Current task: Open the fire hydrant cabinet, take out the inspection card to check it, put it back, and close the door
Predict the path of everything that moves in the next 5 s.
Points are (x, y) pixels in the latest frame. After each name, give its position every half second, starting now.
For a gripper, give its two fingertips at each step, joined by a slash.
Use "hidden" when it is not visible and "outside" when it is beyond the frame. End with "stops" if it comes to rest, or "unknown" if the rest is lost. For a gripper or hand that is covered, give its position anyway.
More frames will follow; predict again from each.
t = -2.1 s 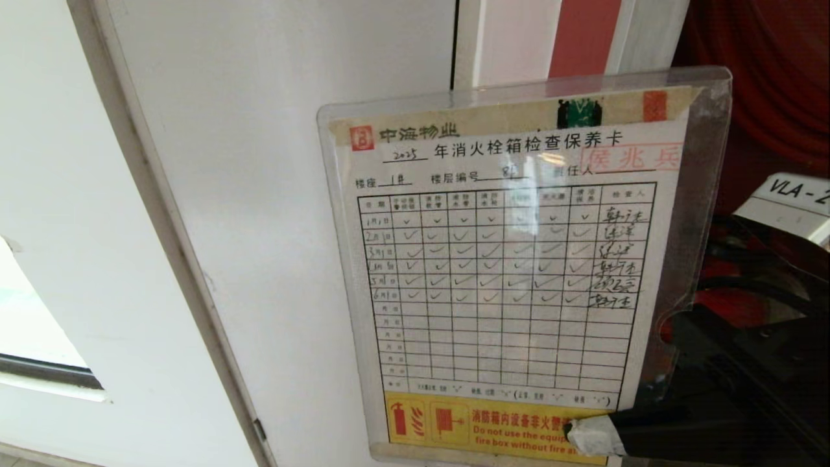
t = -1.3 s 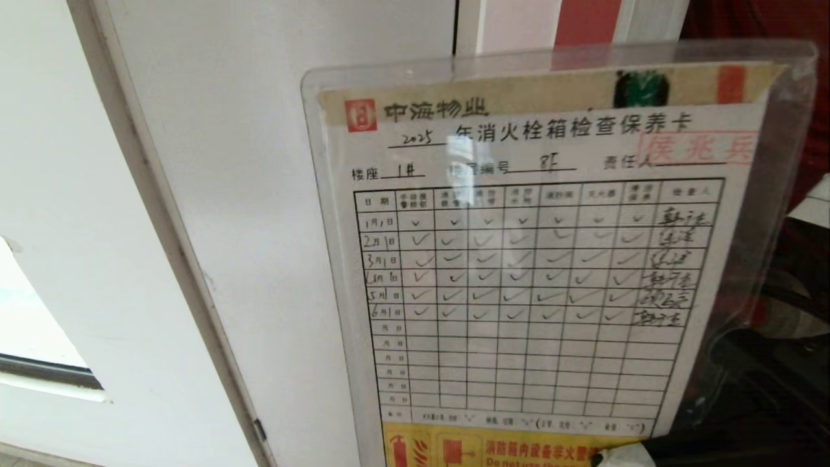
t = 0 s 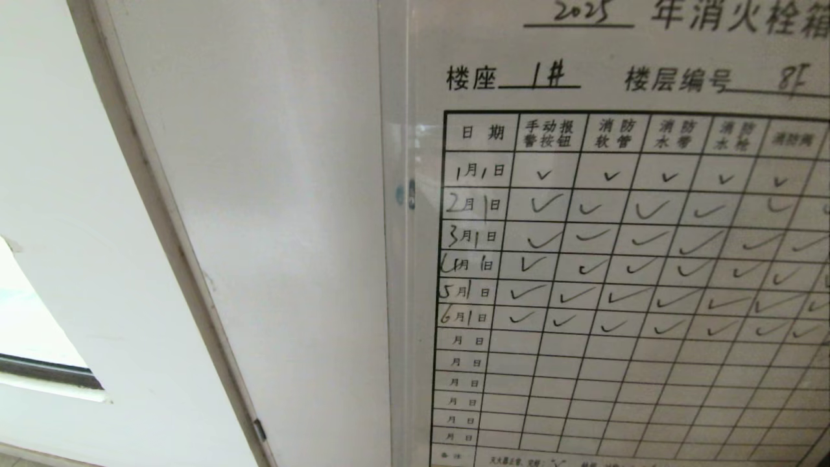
laminated inspection card: (720, 259) (682, 241) (674, 211) (756, 180) (807, 163) (814, 203) (808, 218) (795, 221) (782, 225) (768, 221) (754, 205)
right gripper: (804, 466)/(811, 466) (753, 452)/(759, 453) (715, 407)/(720, 413) (791, 305)/(794, 311) (829, 242)/(829, 248) (829, 265)/(829, 271) (827, 269)/(827, 275) (817, 261)/(818, 268) (806, 252)/(808, 260) (792, 238)/(795, 246) (769, 215)/(773, 224)

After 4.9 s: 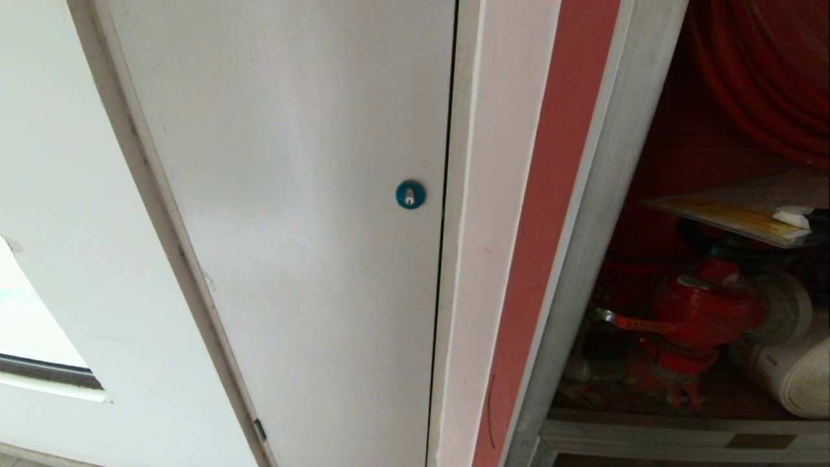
laminated inspection card: (755, 206) (743, 200) (727, 209) (716, 223) (713, 231) (714, 235) (715, 240) (717, 244) stops
right gripper: (773, 215)/(777, 224) (744, 211)/(748, 221) (717, 217)/(721, 227) (698, 224)/(701, 235) (691, 226)/(693, 238) (686, 222)/(689, 249) (679, 213)/(682, 271) (677, 211)/(682, 295) (707, 254)/(720, 340) (755, 336)/(778, 396) (736, 343)/(752, 356)

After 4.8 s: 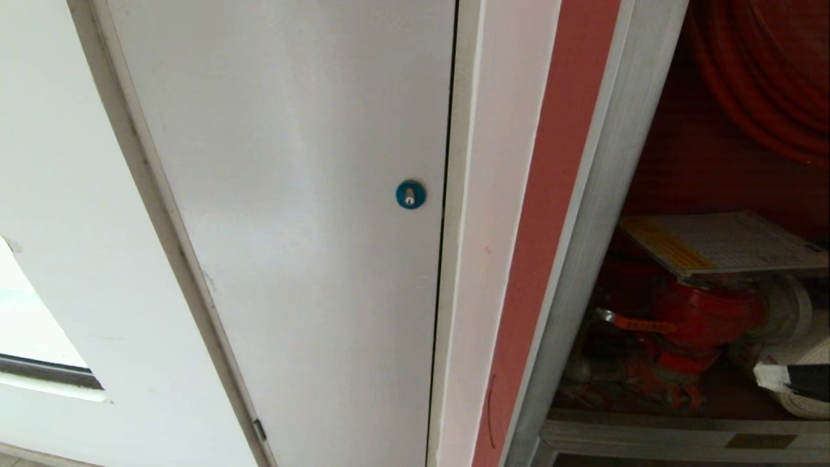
right gripper: (753, 371)/(773, 385) (711, 302)/(719, 311) (696, 284)/(701, 293) (693, 281)/(698, 290) (733, 294)/(739, 305) (776, 309)/(782, 320) outside outside outside outside outside

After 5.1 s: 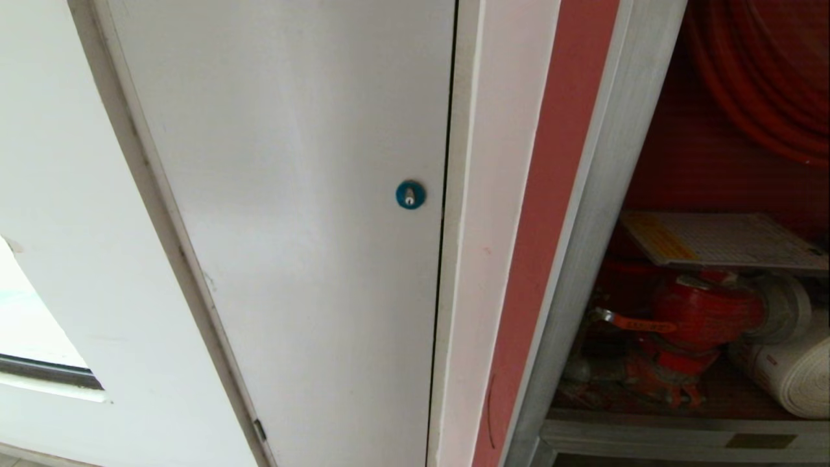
laminated inspection card: (725, 240) (725, 240) (725, 240) (725, 240) (725, 240) (702, 228) (653, 201) (616, 181) (589, 167) (569, 156) (560, 151)
metal-framed frosted glass cabinet door: hidden hidden hidden hidden hidden hidden hidden (825, 305) (817, 266) (806, 225) (801, 207)

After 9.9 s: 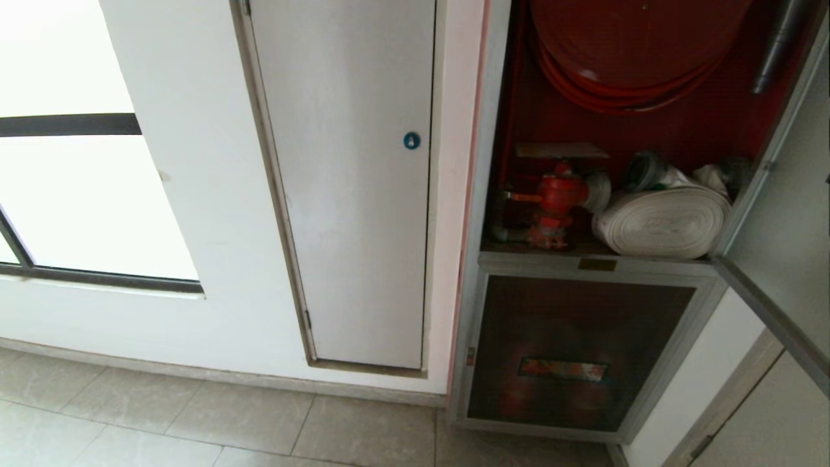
metal-framed frosted glass cabinet door: (801, 206) (801, 206) (801, 206) (801, 206) (801, 206) (801, 207) (800, 208) (799, 212) (796, 212) (776, 183) (736, 162)

